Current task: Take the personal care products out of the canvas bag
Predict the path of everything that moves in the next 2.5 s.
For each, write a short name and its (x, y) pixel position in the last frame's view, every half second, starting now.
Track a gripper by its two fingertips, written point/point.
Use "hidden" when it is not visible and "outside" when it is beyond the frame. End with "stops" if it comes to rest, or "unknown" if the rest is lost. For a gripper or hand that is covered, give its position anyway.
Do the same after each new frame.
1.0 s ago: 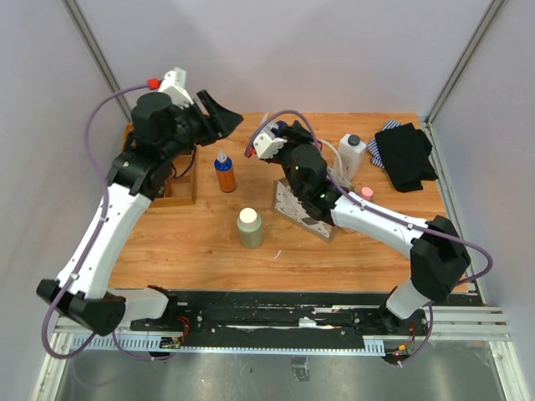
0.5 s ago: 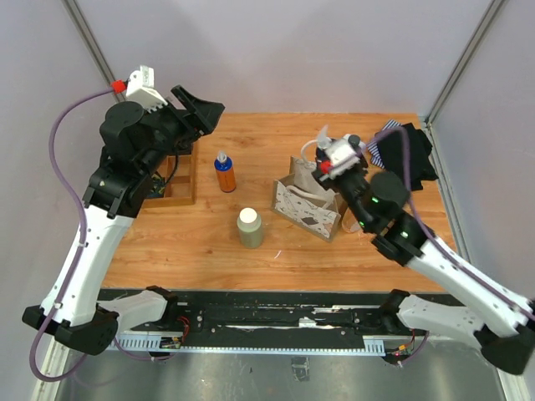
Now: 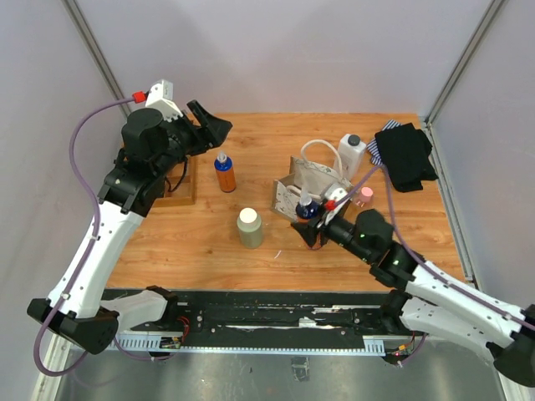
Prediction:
orange pump bottle with blue top: (308, 215) (293, 231) (276, 224) (282, 229) stops
robot's left gripper: (209, 129)/(229, 122) (210, 140)/(231, 134) (209, 144)/(230, 139) (209, 144)/(230, 139) (205, 146)/(227, 142) (202, 155)/(226, 150)
robot's right gripper: (292, 222)/(304, 208) (279, 234)/(291, 222) (260, 223)/(271, 211) (258, 227)/(279, 206) (268, 222)/(292, 198) (301, 165)/(337, 149)

